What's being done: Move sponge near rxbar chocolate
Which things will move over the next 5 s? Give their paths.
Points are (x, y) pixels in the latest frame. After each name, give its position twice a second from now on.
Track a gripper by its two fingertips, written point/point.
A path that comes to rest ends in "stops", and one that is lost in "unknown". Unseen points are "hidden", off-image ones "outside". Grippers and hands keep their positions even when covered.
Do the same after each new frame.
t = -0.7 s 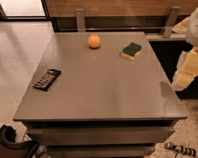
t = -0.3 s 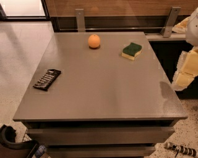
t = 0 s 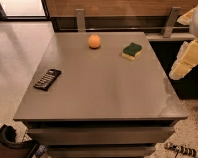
white robot gripper: (173, 77)/(178, 21) (164, 63)/(182, 16) (154, 54)/(179, 14) (143, 48)/(172, 14) (132, 41)/(166, 13) (129, 44)/(162, 20) (126, 47)/(158, 27) (123, 50)/(155, 33) (123, 53)/(154, 37) (122, 56)/(153, 40) (120, 57)/(149, 43)

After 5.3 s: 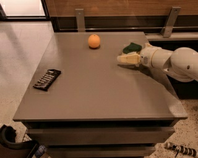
green and yellow sponge: (132, 51) (131, 51) (130, 51) (124, 52) (123, 51) (122, 51) (123, 51) (124, 52) (119, 60) (96, 72) (82, 78)
white robot gripper: (119, 59)/(147, 44) (117, 60)/(144, 47) (117, 61)/(141, 49) (119, 58)/(132, 50) (119, 57)/(132, 50) (118, 57)/(131, 50) (118, 56)/(131, 48) (120, 59)/(133, 49) (117, 69)/(130, 55) (93, 84)/(107, 65) (80, 90)/(93, 70)

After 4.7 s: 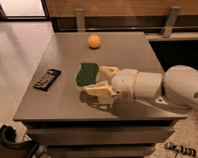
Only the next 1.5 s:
green and yellow sponge: (88, 76) (79, 79) (70, 81) (65, 82)
white robot gripper: (85, 89)/(99, 69) (77, 91)/(90, 71) (69, 93)/(82, 73) (63, 94)/(76, 74)

